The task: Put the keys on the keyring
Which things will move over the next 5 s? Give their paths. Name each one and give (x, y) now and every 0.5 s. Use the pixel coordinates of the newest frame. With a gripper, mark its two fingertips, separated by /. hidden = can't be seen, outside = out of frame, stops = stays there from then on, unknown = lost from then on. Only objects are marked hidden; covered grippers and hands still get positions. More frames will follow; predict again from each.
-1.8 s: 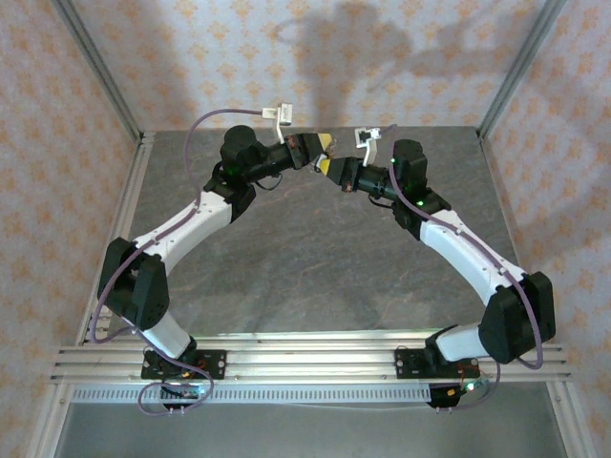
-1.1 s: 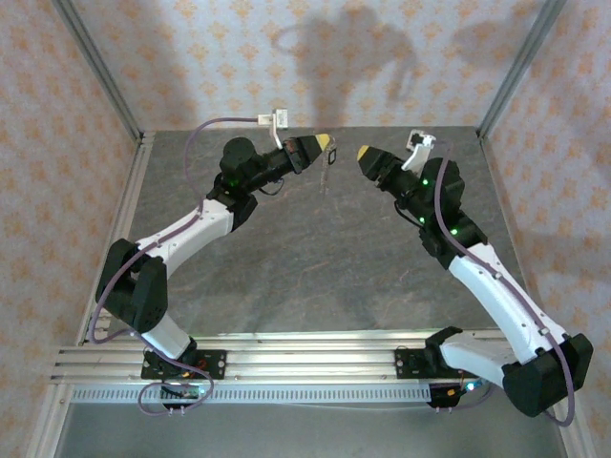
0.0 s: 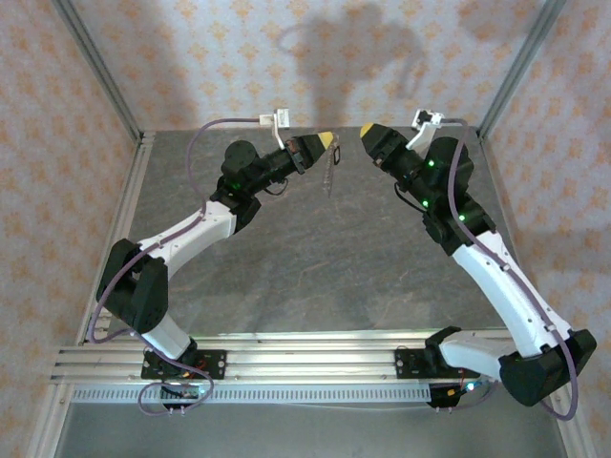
robot's right gripper: (365, 127)/(371, 131) (352, 127)/(359, 132) (353, 141)/(356, 143) (336, 138)/(337, 139) (328, 155)/(328, 156) (362, 155)/(367, 157) (349, 137)/(354, 139) (341, 143)/(344, 144) (341, 143)/(341, 143) (334, 143)/(334, 143) (329, 144)/(333, 144)

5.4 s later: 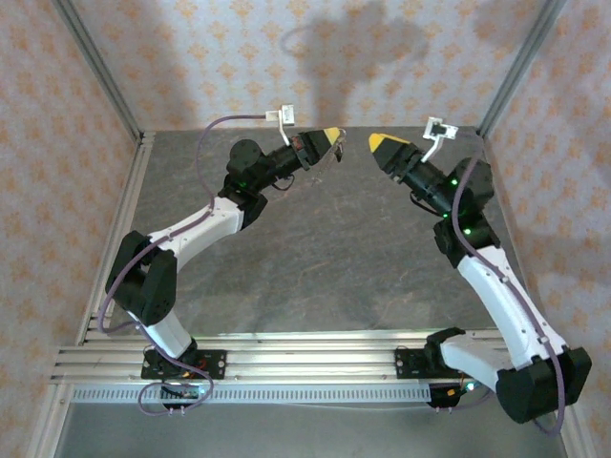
large metal keyring with small rings: (326, 162) (329, 162) (333, 161) (337, 164) (337, 166) (337, 165) (337, 164) (339, 165) (335, 165) (330, 169) (330, 173)
robot's left gripper: (336, 130)/(336, 130) (338, 130)/(338, 130) (339, 129)/(339, 129) (341, 131)/(341, 131) (341, 131)/(341, 131) (341, 131)/(341, 131) (341, 130)/(341, 130) (335, 129)/(338, 129) (319, 112)/(326, 116) (322, 127)/(327, 132) (325, 133)/(328, 136)
robot's right gripper: (371, 137)/(378, 137) (359, 133)/(362, 135) (354, 125)/(356, 126) (346, 127)/(347, 128) (348, 134)/(349, 135) (349, 135)/(349, 135) (348, 135)/(348, 135) (353, 134)/(353, 134) (342, 132)/(342, 132) (337, 142)/(337, 142) (337, 143)/(337, 143)

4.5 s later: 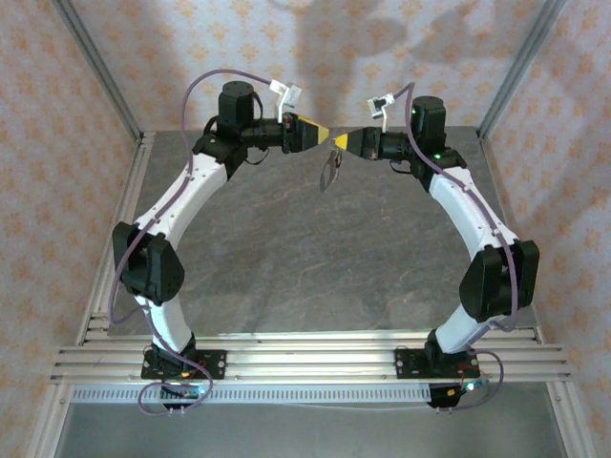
key with black tag: (338, 158) (338, 159) (338, 160) (339, 160) (341, 147) (344, 132) (342, 144) (342, 147) stops
robot's left gripper: (322, 128)/(327, 132) (325, 133)/(328, 136) (332, 140)/(334, 143) (333, 143)/(333, 143) (333, 141)/(333, 141) (333, 127)/(333, 127) (334, 127)/(335, 127) stops
robot's right gripper: (337, 142)/(337, 142) (337, 143)/(337, 143) (337, 143)/(337, 143) (337, 142)/(337, 142) (339, 141)/(340, 142) (338, 147)/(338, 147) (352, 148)/(355, 148) (354, 137)/(359, 138) (347, 135)/(349, 135) (346, 138)/(349, 138) (347, 140)/(347, 140)

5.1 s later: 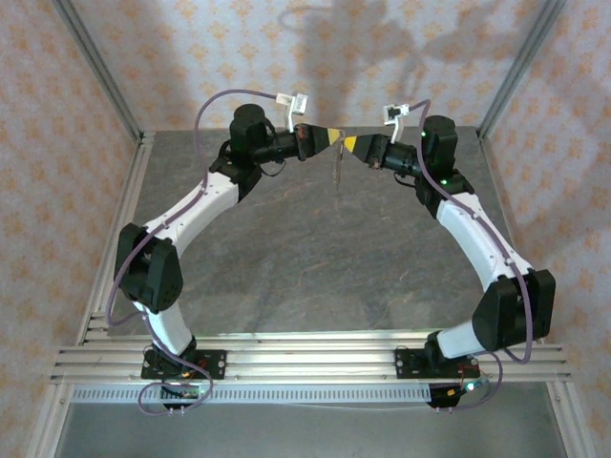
large metal keyring with small rings: (339, 162) (332, 163) (326, 162) (329, 166) (332, 166) (333, 165) (335, 164) (333, 164) stops
robot's right gripper: (347, 142)/(347, 142) (342, 144)/(342, 144) (339, 143)/(339, 143) (341, 142)/(341, 142) (329, 144)/(329, 144) (338, 146)/(344, 149) (363, 135)/(368, 137) (348, 132)/(351, 134) (337, 130)/(338, 130) (334, 129)/(336, 131) (336, 142)/(339, 145)

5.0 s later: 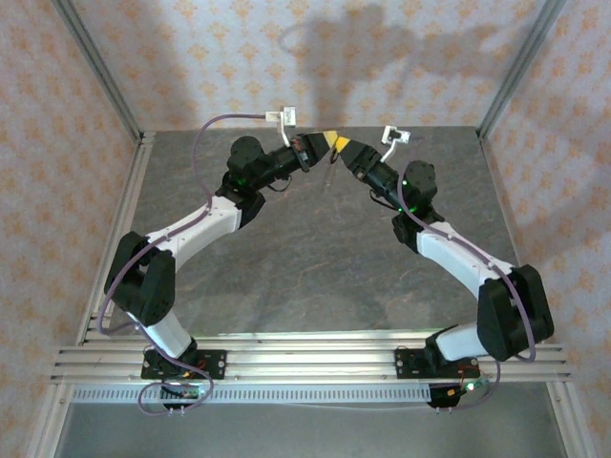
large metal keyring with small rings: (329, 165) (342, 153) (339, 159) (337, 166) (337, 168) (340, 166) (338, 163) (331, 168) (328, 176) (332, 181) (334, 178)
key with black tag: (334, 156) (351, 149) (349, 149) (346, 150) (346, 151) (348, 153) (346, 149) (342, 154) (339, 161) (339, 165) (339, 169)
robot's left gripper: (334, 133)/(334, 133) (334, 128)/(334, 128) (334, 127)/(334, 127) (338, 129)/(338, 130) (339, 129)/(339, 129) (341, 127)/(341, 127) (339, 126)/(340, 126) (311, 112)/(320, 120) (325, 129)/(330, 135) (334, 139)/(338, 145) (336, 147)/(337, 149)
robot's right gripper: (336, 142)/(339, 144) (329, 188)/(334, 188) (360, 157)/(364, 156) (352, 136)/(356, 137) (349, 133)/(351, 134) (348, 132)/(349, 132) (348, 130)/(348, 130) (347, 128)/(347, 128) (342, 146)/(342, 146) stops

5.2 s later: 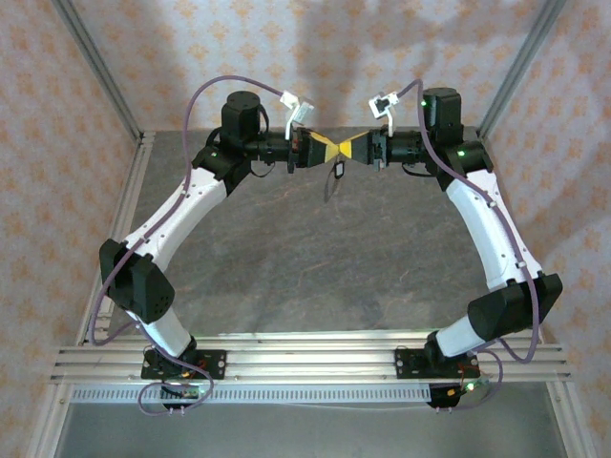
large metal keyring with small rings: (332, 178) (334, 178) (339, 173) (340, 171) (342, 169) (343, 163) (340, 167) (347, 167) stops
key with black tag: (339, 169) (344, 163) (346, 156) (348, 155) (351, 153) (350, 151) (351, 150) (355, 147) (355, 145) (361, 146) (362, 146)
robot's left gripper: (337, 148)/(338, 149) (342, 144)/(342, 144) (343, 138)/(343, 138) (343, 134)/(343, 134) (344, 136)/(344, 136) stops
robot's right gripper: (341, 148)/(341, 148) (346, 143)/(352, 140) (371, 154)/(382, 154) (352, 168)/(366, 165) (348, 163)/(363, 160) (342, 156)/(357, 153) (344, 155)/(354, 153) (351, 151)/(364, 149) (353, 152)/(356, 151) (357, 155)/(357, 155) (359, 157)/(359, 157)

